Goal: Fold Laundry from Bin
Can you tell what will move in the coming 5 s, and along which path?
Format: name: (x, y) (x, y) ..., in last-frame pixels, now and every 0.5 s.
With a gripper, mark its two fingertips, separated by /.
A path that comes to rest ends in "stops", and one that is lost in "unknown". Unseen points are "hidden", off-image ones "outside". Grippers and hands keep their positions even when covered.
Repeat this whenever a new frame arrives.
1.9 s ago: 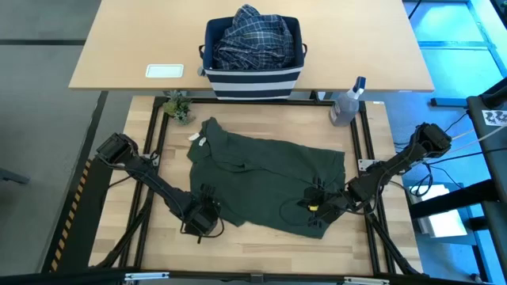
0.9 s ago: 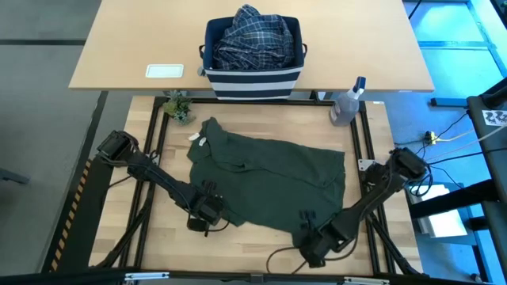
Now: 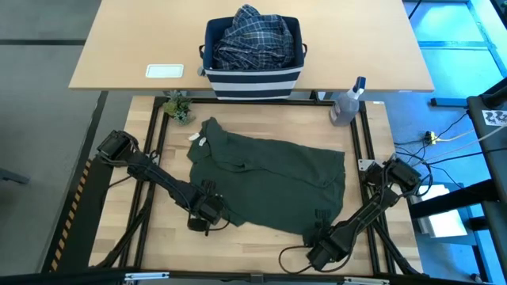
dark green shirt: (265, 181) (262, 194) (261, 190) (261, 185) (261, 180) (260, 177) stops
robot's left gripper: (210, 207)/(210, 207) (202, 228)/(202, 228) (209, 227)/(209, 227) (210, 220)/(210, 220) (213, 202)/(213, 203) (213, 179)/(213, 179) (211, 166)/(211, 167) (209, 151)/(210, 158) (217, 143)/(217, 151) (217, 162)/(218, 170) (221, 152)/(223, 160)
robot's right gripper: (318, 232)/(318, 229) (316, 238)/(316, 237) (309, 229)/(309, 229) (316, 205)/(316, 205) (320, 190)/(321, 190) (324, 183)/(324, 183) (322, 176)/(323, 176) (323, 176)/(324, 175) (320, 175)/(323, 172) (313, 175)/(320, 168) (296, 169)/(303, 163)

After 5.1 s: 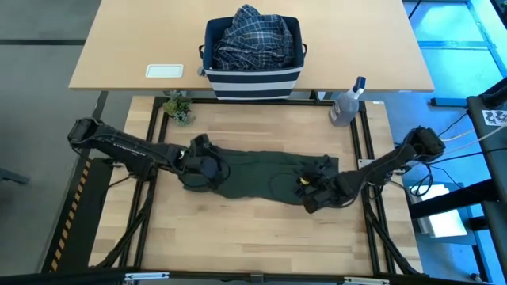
robot's left gripper: (224, 153)/(227, 160) (226, 156)/(228, 163) (226, 157)/(229, 165) (227, 157)/(229, 165) (227, 157)/(229, 165) (227, 157)/(229, 165) (227, 157)/(229, 165) (230, 162)/(232, 170) (213, 165)/(214, 172) (207, 176)/(208, 183) (222, 202)/(221, 209)
robot's right gripper: (293, 168)/(300, 162) (284, 169)/(290, 162) (281, 170)/(287, 163) (281, 171)/(286, 164) (279, 171)/(285, 164) (277, 171)/(282, 164) (271, 179)/(275, 171) (282, 191)/(285, 182) (297, 198)/(299, 194) (312, 193)/(313, 193) (318, 170)/(318, 170)

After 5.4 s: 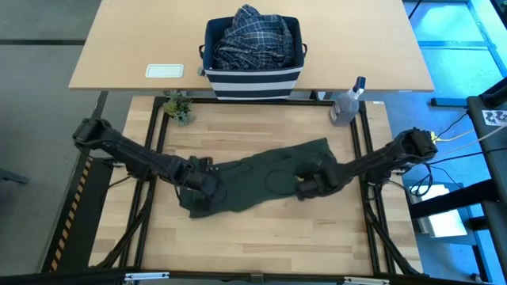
dark green shirt: (260, 179) (260, 179) (260, 179) (260, 179) (259, 180) (257, 182) (256, 185) (256, 189) stops
robot's left gripper: (218, 182)/(218, 190) (229, 171)/(229, 178) (221, 177)/(221, 184) (211, 201)/(212, 208) (199, 189)/(200, 195) (197, 169)/(199, 174) (204, 151)/(206, 156) (218, 154)/(219, 160) (203, 162)/(206, 168) (218, 175)/(221, 181) (208, 167)/(211, 172)
robot's right gripper: (306, 168)/(306, 168) (313, 175)/(313, 175) (316, 174)/(316, 174) (308, 154)/(308, 154) (317, 158)/(317, 158) (317, 187)/(317, 187) (298, 228)/(298, 228) (297, 194)/(297, 194) (294, 184)/(294, 184) (283, 183)/(283, 183) (289, 187)/(289, 187)

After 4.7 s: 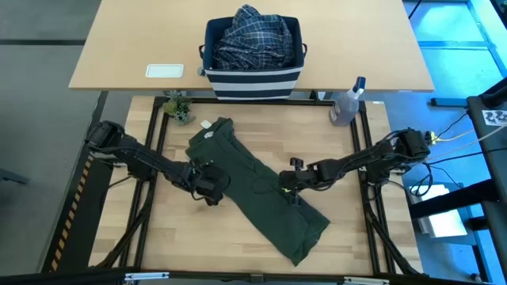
dark green shirt: (256, 190) (255, 193) (250, 192) (242, 188) stops
robot's left gripper: (214, 174)/(217, 180) (205, 161)/(208, 166) (213, 148)/(215, 153) (209, 139)/(211, 145) (219, 179)/(218, 185) (222, 224)/(219, 230) (230, 241)/(226, 247) (227, 236)/(222, 242) (228, 230)/(217, 239) (234, 232)/(223, 239) (236, 233)/(227, 240)
robot's right gripper: (283, 184)/(283, 184) (293, 193)/(293, 193) (285, 219)/(285, 219) (284, 209)/(284, 209) (281, 208)/(281, 208) (280, 216)/(280, 214) (277, 227)/(272, 215) (277, 227)/(272, 215) (277, 225)/(272, 214) (278, 226)/(271, 217) (274, 235)/(267, 227)

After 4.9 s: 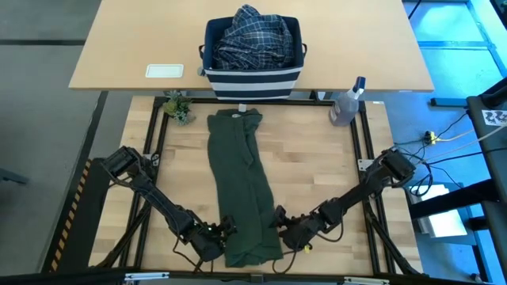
dark green shirt: (242, 188) (242, 188) (242, 188) (241, 189) (239, 193) (238, 198) (238, 204) (236, 212) (235, 202) (234, 187) (233, 176)
robot's left gripper: (236, 233)/(227, 240) (233, 237)/(226, 242) (233, 240)/(230, 242) (231, 238)/(231, 238) (224, 248)/(224, 248) (222, 250)/(222, 250) (220, 258)/(220, 258) (217, 265)/(217, 265) (213, 228)/(213, 228) (215, 192)/(215, 192) (216, 164)/(216, 164)
robot's right gripper: (276, 234)/(269, 226) (273, 235)/(268, 230) (272, 234)/(270, 232) (268, 232)/(268, 232) (269, 249)/(269, 249) (268, 243)/(268, 243) (267, 244)/(267, 244) (269, 254)/(269, 254) (255, 227)/(255, 227) (254, 186)/(254, 186) (254, 154)/(254, 154)

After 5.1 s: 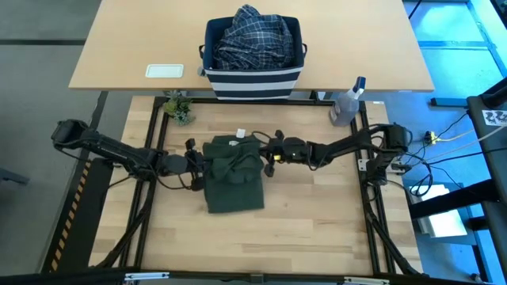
dark green shirt: (234, 174) (229, 167) (227, 164) (227, 163) (228, 163) (230, 162) stops
robot's left gripper: (216, 161)/(216, 161) (210, 154)/(210, 154) (205, 151)/(207, 154) (200, 140)/(204, 143) (203, 134)/(207, 139) (220, 157)/(221, 163) (227, 167)/(227, 173) (231, 148)/(233, 153) (223, 132)/(226, 137) (228, 145)/(230, 151) (219, 165)/(219, 165)
robot's right gripper: (254, 151)/(254, 151) (248, 148)/(248, 148) (252, 143)/(252, 143) (250, 144)/(254, 137) (254, 138)/(259, 130) (255, 138)/(260, 131) (255, 138)/(260, 131) (255, 138)/(260, 131) (263, 140)/(268, 132) (252, 150)/(255, 141) (247, 162)/(247, 161)

